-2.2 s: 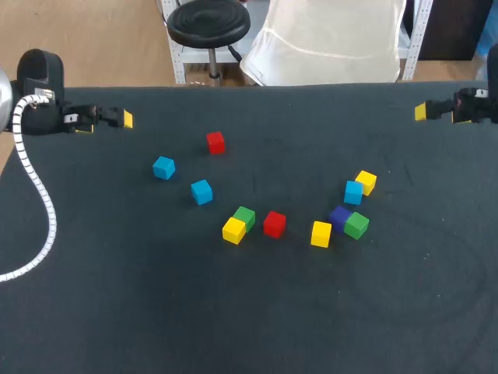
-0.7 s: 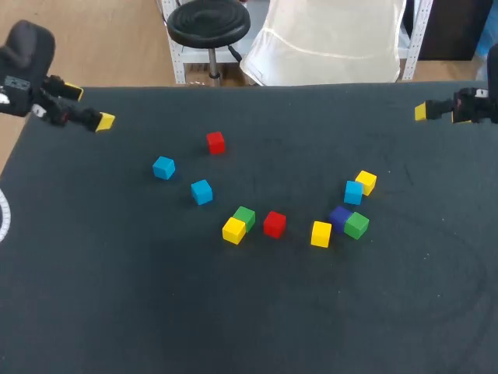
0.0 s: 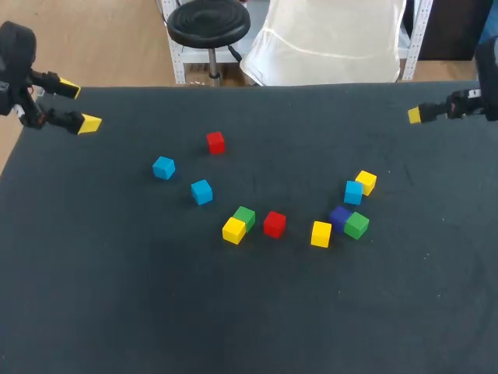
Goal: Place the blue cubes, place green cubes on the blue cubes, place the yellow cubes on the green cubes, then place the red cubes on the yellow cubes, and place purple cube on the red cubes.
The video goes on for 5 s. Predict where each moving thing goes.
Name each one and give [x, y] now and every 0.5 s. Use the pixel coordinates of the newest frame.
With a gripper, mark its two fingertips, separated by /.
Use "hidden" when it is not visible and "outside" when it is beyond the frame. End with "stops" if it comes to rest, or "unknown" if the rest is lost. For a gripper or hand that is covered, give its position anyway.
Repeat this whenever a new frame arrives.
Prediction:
robot's left gripper: [77, 93]/[96, 123] [77, 93]/[96, 123] [77, 93]/[96, 123] [77, 93]/[96, 123] [77, 93]/[96, 123] [80, 88]/[84, 130] [89, 97]/[69, 148] [96, 96]/[62, 144] [98, 96]/[62, 142] [112, 110]/[75, 154] [142, 129]/[102, 167]
robot's right gripper: [413, 119]/[447, 113] [432, 124]/[454, 98] [438, 123]/[440, 84] [445, 111]/[432, 70] [452, 106]/[430, 75] [455, 103]/[427, 77] [455, 101]/[426, 77] [464, 98]/[437, 73] [475, 116]/[445, 88] [473, 119]/[448, 87] [472, 121]/[450, 86]

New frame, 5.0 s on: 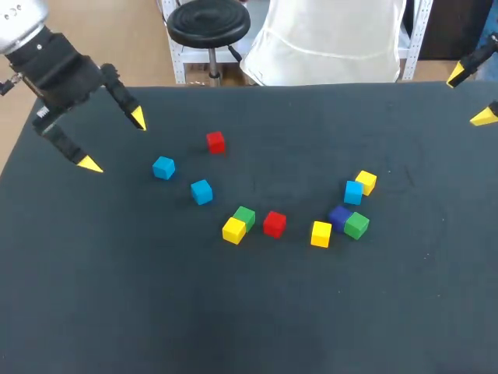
light blue cube: [202, 192] [202, 192] [202, 192] [202, 192] [202, 192] [202, 192] [202, 192] [202, 192] [203, 191] [218, 189] [243, 186]
robot's left gripper: [142, 129]/[102, 167] [131, 133]/[91, 170] [174, 156]/[129, 185] [217, 176]/[172, 198] [225, 180]/[182, 198] [225, 178]/[182, 194] [219, 181]/[178, 198] [219, 185]/[180, 203] [217, 186]/[192, 197] [220, 186]/[208, 193] [255, 180]/[247, 189]

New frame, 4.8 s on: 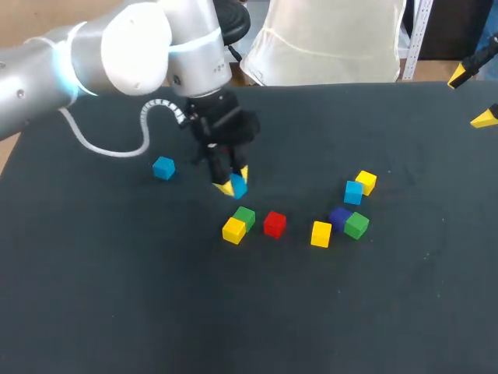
light blue cube: [237, 186] [251, 185] [265, 185] [276, 184] [277, 185] [278, 186] stops
robot's left gripper: [241, 184]/[232, 192] [270, 176]/[266, 185] [281, 178]/[279, 187] [279, 182]/[277, 190] [279, 182]/[278, 191] [283, 177]/[278, 196] [284, 170]/[266, 193] [286, 171]/[267, 194] [289, 171]/[270, 194] [285, 176]/[267, 199] [294, 170]/[284, 196]

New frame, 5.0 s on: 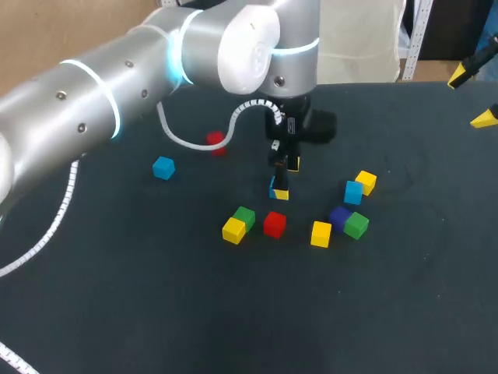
robot's left gripper: [294, 170]/[284, 196] [291, 173]/[281, 201] [286, 182]/[282, 194] [285, 180]/[284, 189] [283, 180]/[284, 190] [283, 180]/[285, 194] [281, 176]/[283, 194] [281, 173]/[283, 194] [273, 163]/[275, 193] [224, 155]/[226, 186] [193, 146]/[183, 179]

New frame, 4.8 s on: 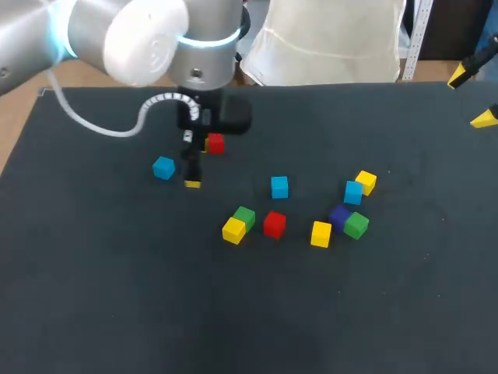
light blue cube: [163, 168] [163, 168] [163, 168] [163, 168] [163, 168] [185, 172] [207, 177] [229, 182] [243, 181] [252, 182] [253, 185]
robot's left gripper: [201, 150]/[195, 183] [182, 144]/[167, 174] [182, 142]/[162, 169] [174, 151]/[157, 177] [168, 152]/[150, 178] [163, 158]/[157, 167] [191, 166]/[189, 176] [219, 178]/[221, 189] [236, 176]/[238, 188] [245, 177]/[247, 188] [245, 181]/[247, 192]

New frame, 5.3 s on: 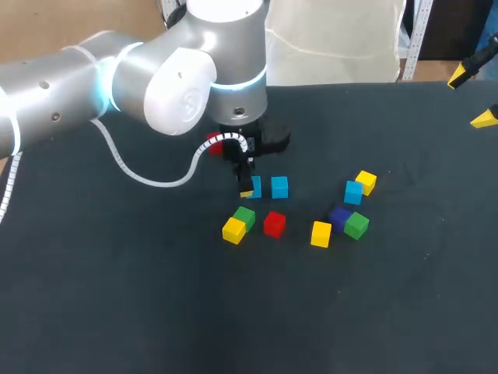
robot's left gripper: [244, 182]/[246, 193] [246, 182]/[248, 193] [246, 183]/[248, 194] [245, 181]/[248, 197] [245, 165]/[251, 197] [231, 156]/[235, 189] [212, 160]/[216, 192] [206, 159]/[210, 191] [198, 160]/[200, 193] [194, 164]/[195, 197] [194, 164]/[195, 197]

